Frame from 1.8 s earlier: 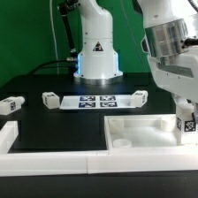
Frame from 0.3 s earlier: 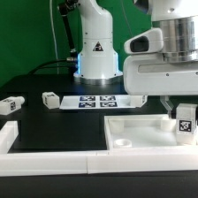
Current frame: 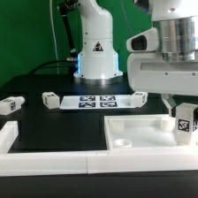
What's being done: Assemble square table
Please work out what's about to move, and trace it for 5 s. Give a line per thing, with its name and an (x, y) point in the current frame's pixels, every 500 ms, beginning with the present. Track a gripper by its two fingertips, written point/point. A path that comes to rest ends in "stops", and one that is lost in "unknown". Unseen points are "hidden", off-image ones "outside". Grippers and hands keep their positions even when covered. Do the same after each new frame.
white table leg: (187, 125) (190, 125) (188, 126) (188, 126) (187, 125) (187, 125) (187, 125) (187, 126) (186, 125) (184, 125) (182, 125)
white square tabletop: (150, 134) (150, 134) (150, 134) (150, 134) (150, 134) (150, 134) (150, 134) (150, 134) (149, 133) (148, 133) (146, 132)
gripper: (179, 117)/(196, 119) (189, 116)/(195, 121) (178, 117)/outside (172, 120)/outside (173, 120)/outside (178, 119)/(195, 121) (185, 117)/(190, 122) (181, 116)/(192, 123) (172, 117)/outside (174, 118)/outside (177, 118)/(195, 121)

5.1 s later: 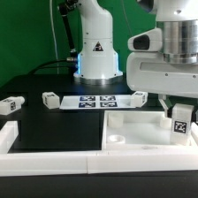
white table leg: (182, 125) (174, 125) (176, 125) stops
white square tabletop: (146, 131) (142, 130) (143, 131) stops
gripper: (175, 118)/(193, 121) (169, 118)/(186, 121) (161, 93)/(195, 97) (161, 89)/(196, 92) (147, 83)/(178, 85) (143, 84)/(174, 85) (129, 87)/(159, 89) (124, 86)/(150, 89) (122, 86)/(147, 91) (128, 88)/(153, 91) (127, 90)/(152, 93)

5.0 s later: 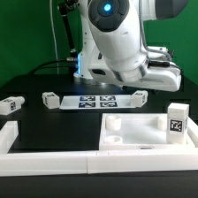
white table leg: (139, 99) (139, 99) (139, 99) (139, 99) (140, 99) (138, 96) (131, 82) (124, 69) (119, 53) (117, 53) (113, 69)
gripper: (127, 90)/(152, 93) (127, 94)/(150, 98) (130, 94)/(152, 97) (131, 95)/(152, 100) (137, 97)/(146, 99) (136, 96)/(145, 98) (121, 70)/(132, 71) (123, 72)/(135, 72) (109, 40)/(124, 39) (112, 51)/(127, 49) (111, 62)/(128, 59)

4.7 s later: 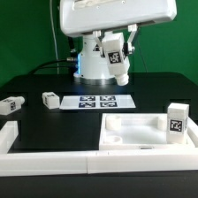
white table leg: (116, 58) (111, 76) (106, 95) (110, 101) (114, 107) (113, 111) (113, 114) (114, 115) (113, 117) (110, 119) (110, 119)
gripper: (108, 57)/(124, 55) (112, 64)/(129, 62) (98, 91)/(115, 90) (99, 96)/(116, 95) (107, 104)/(123, 104) (112, 109)/(128, 110) (103, 111)/(119, 111) (102, 113)/(119, 113) (107, 111)/(123, 111) (104, 114)/(120, 115) (103, 117)/(120, 118)

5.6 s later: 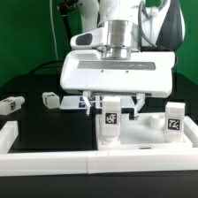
white table leg: (174, 123) (174, 123) (174, 123) (174, 123) (174, 123) (174, 123) (175, 123) (175, 122) (178, 124) (182, 126) (182, 126)
white square tabletop: (140, 132) (140, 132) (140, 132) (140, 132) (140, 132) (140, 132) (140, 132) (140, 132) (142, 133) (145, 134) (145, 134)
gripper: (95, 117)/(129, 119) (94, 117)/(130, 119) (94, 102)/(132, 103) (94, 106)/(132, 106) (92, 105)/(129, 104) (93, 112)/(130, 111) (101, 113)/(124, 113) (105, 113)/(120, 115) (109, 114)/(113, 118) (107, 114)/(120, 120) (103, 115)/(129, 119)

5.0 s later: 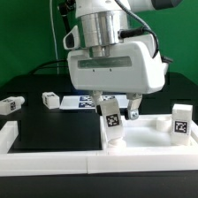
white table leg: (182, 126) (182, 126) (182, 125) (185, 125) (187, 126) stops
white table leg: (113, 121) (113, 121) (116, 122) (118, 123) (118, 123) (112, 123) (112, 123) (112, 124) (116, 123) (120, 122) (124, 122)
white square tabletop: (145, 134) (145, 134) (145, 134) (148, 134) (149, 134) stops
gripper: (103, 115)/(129, 119) (99, 116)/(127, 116) (106, 116)/(120, 117) (110, 116)/(115, 120) (109, 116)/(109, 124) (108, 118)/(128, 124) (94, 120)/(128, 121) (97, 120)/(123, 121) (105, 120)/(117, 122) (112, 117)/(115, 122) (122, 117)/(119, 123)

